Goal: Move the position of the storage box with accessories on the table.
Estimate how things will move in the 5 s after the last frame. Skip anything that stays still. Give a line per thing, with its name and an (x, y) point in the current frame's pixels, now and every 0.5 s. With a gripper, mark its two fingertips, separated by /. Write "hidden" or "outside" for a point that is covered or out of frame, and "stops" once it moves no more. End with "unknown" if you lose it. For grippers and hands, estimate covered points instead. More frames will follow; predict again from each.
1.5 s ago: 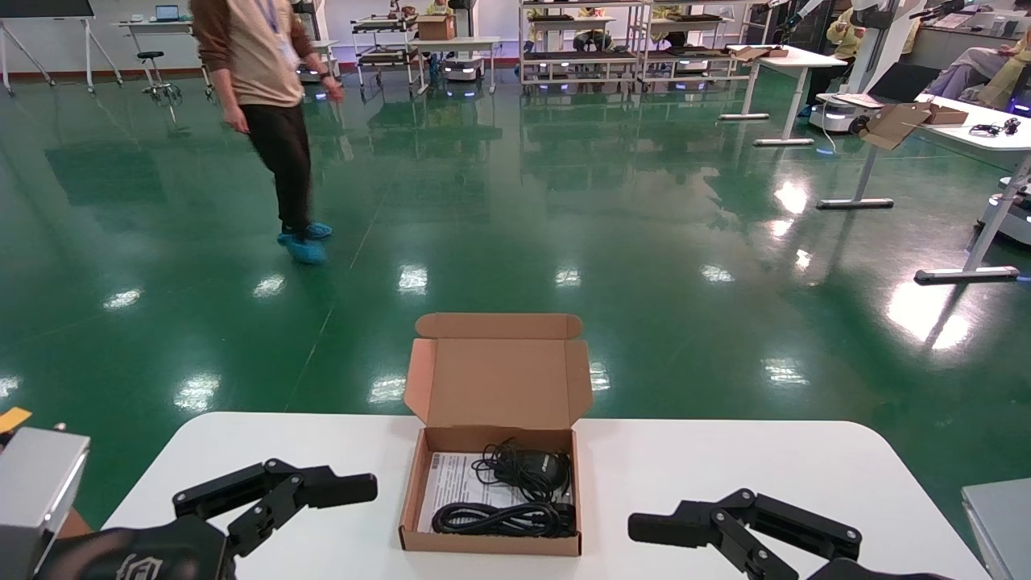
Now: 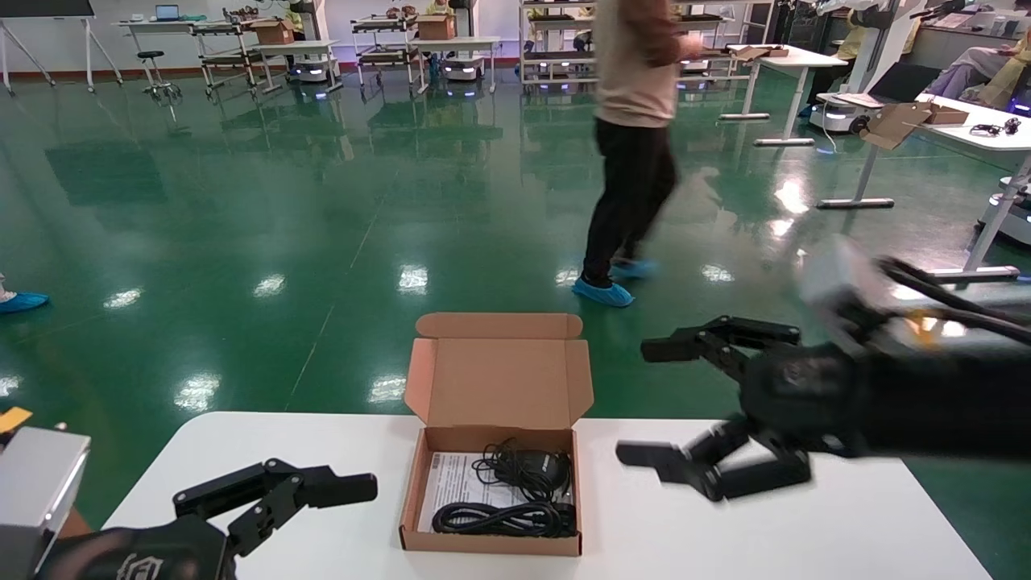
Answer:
robot's right gripper: (638, 468)/(653, 387) (641, 387)/(672, 346) (643, 370)/(683, 345) (614, 375)/(663, 369) (591, 417)/(642, 414) (572, 449)/(623, 448) (562, 485)/(613, 483) (562, 510)/(613, 506) (559, 517)/(608, 511) (566, 512)/(603, 507) (577, 516)/(592, 514)

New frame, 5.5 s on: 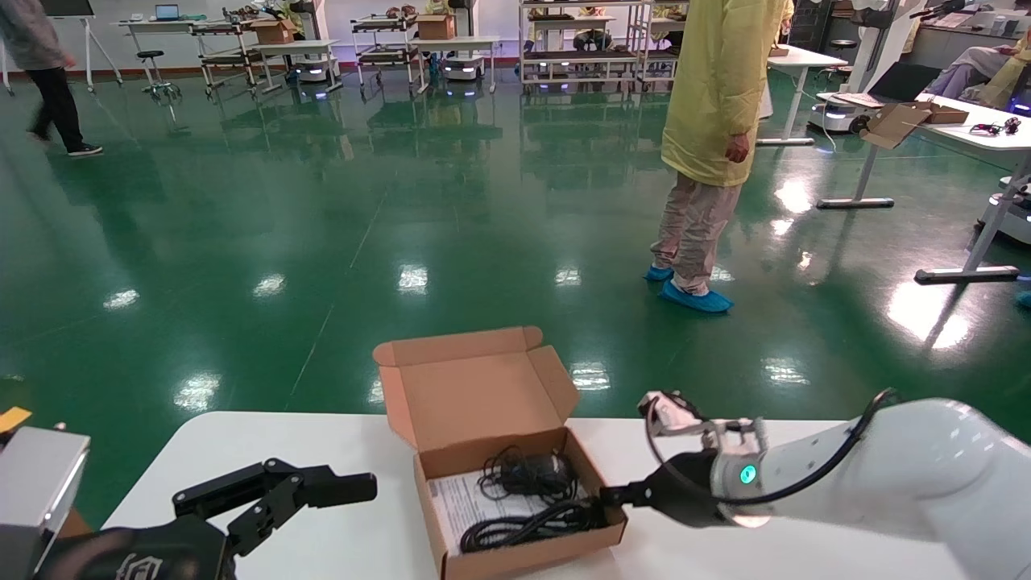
open cardboard box with accessories: (496, 451) (595, 411) (694, 371) (793, 330) (865, 350) (875, 406) (847, 422) (830, 416) (823, 429) (825, 435) (829, 438)
robot's right gripper: (604, 496)/(608, 495) (668, 431)/(671, 430) (812, 371)/(815, 371) (925, 380)/(928, 380) (1004, 412)/(1009, 412) (1020, 467)/(1025, 467) (987, 494)/(991, 494) (960, 489)/(964, 489) (945, 504)/(949, 504) (952, 514)/(956, 514) (952, 507)/(962, 507)

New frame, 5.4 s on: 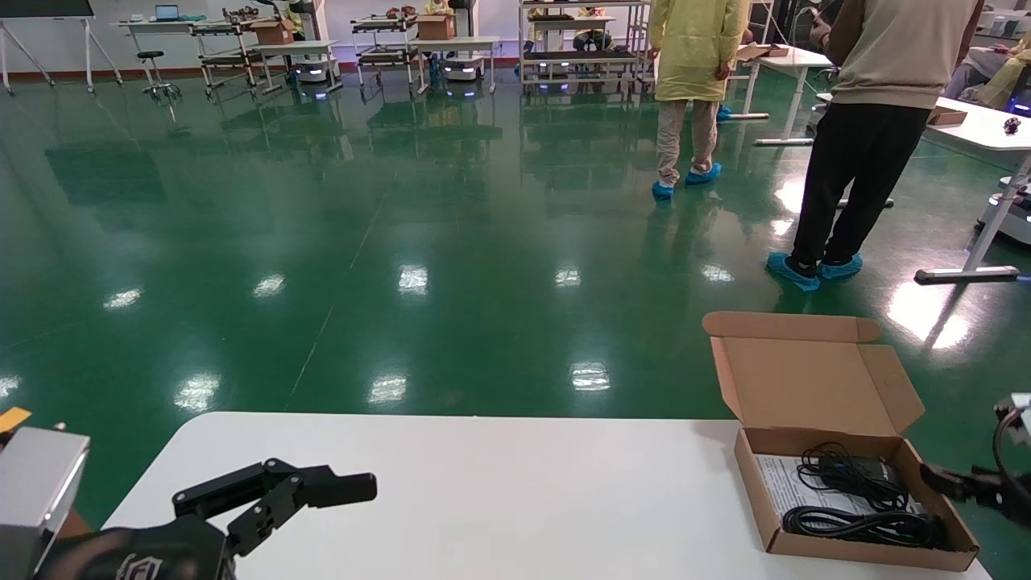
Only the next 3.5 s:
robot's right gripper: (938, 470)/(964, 470) (915, 412)/(970, 416) (879, 417)/(944, 420) (779, 413)/(829, 407) (705, 426)/(744, 401) (657, 509)/(681, 438) outside outside

